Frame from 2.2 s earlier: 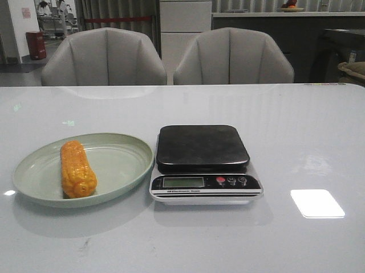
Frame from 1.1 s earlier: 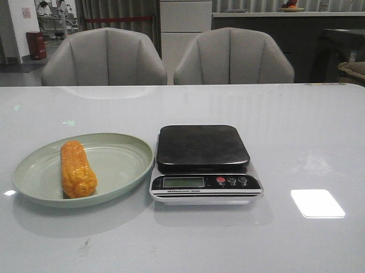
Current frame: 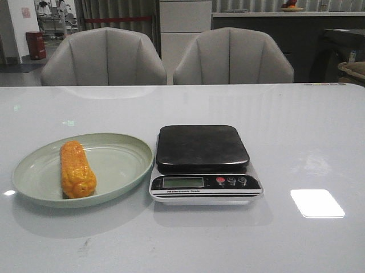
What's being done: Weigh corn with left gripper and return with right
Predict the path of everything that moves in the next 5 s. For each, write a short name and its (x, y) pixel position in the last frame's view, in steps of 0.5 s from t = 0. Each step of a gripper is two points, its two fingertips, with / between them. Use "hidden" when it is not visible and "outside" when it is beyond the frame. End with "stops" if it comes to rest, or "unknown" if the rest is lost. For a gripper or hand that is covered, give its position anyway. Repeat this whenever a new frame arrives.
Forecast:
orange corn cob: (78, 169) (78, 169) (78, 169) (80, 166) (83, 161) (105, 144) (176, 124) (201, 139) stops
robot's left gripper: outside outside outside (46, 142)/(88, 133) (65, 178)/(105, 171) (107, 143)/(125, 140) (185, 134)/(203, 130) (197, 149)/(234, 141) (178, 87)/(221, 79) (98, 42)/(146, 35) outside

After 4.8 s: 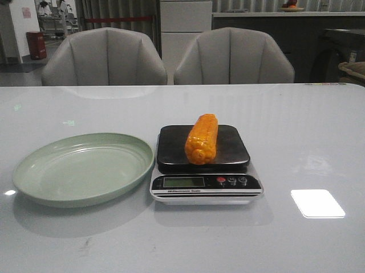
robot's left gripper: (22, 11)/outside outside stops
robot's right gripper: outside outside outside outside outside outside outside (354, 41)/outside (196, 66)/(240, 81) (174, 121)/(217, 125) (179, 159)/(216, 161)

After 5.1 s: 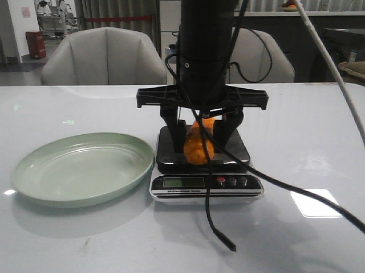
orange corn cob: (200, 140) (139, 115) (88, 170) (88, 169) stops
robot's right gripper: (182, 162)/(214, 163) (117, 135)/(151, 138) (66, 186)/(103, 188) (67, 144)/(111, 144) (108, 49)/(151, 50) (207, 41)/(250, 40) outside outside outside outside outside

